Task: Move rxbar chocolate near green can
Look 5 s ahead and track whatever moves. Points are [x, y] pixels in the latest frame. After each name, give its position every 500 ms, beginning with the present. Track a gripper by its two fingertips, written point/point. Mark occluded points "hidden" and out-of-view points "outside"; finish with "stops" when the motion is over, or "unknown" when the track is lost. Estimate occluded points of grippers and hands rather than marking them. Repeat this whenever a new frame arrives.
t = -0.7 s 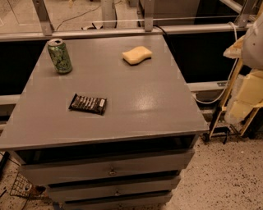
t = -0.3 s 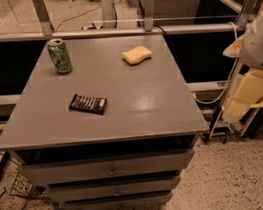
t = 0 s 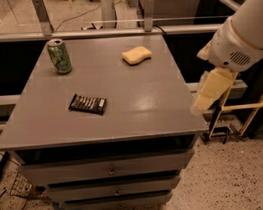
black rxbar chocolate bar: [88, 104] [88, 104] [88, 104] [88, 104] [88, 104] [88, 104] [88, 104] [89, 102] [89, 100] [89, 98] [89, 95]
robot gripper with yellow fingers: [196, 112]/[198, 55] [159, 115]/[166, 62] [142, 113]/[151, 61] [127, 114]/[137, 68] [114, 116]/[125, 73] [102, 118]/[115, 77] [90, 120]/[105, 80] [89, 114]/[100, 84] [88, 108]/[96, 88] [87, 104]/[92, 89] [87, 101]/[91, 87]

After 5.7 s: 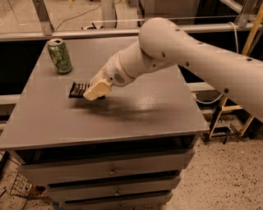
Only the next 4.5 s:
black rxbar chocolate bar: [88, 91] [88, 83] [89, 71] [89, 70] [89, 68] [89, 68] [90, 68] stops
robot gripper with yellow fingers: [86, 97]/[90, 83] [87, 89]/[91, 75] [88, 75]/[92, 63] [87, 74]/[92, 62] [87, 72]/[92, 61] [87, 71]/[92, 60] [86, 71]/[93, 59] [84, 75]/[96, 56] [85, 80]/[101, 53] [87, 80]/[104, 52]

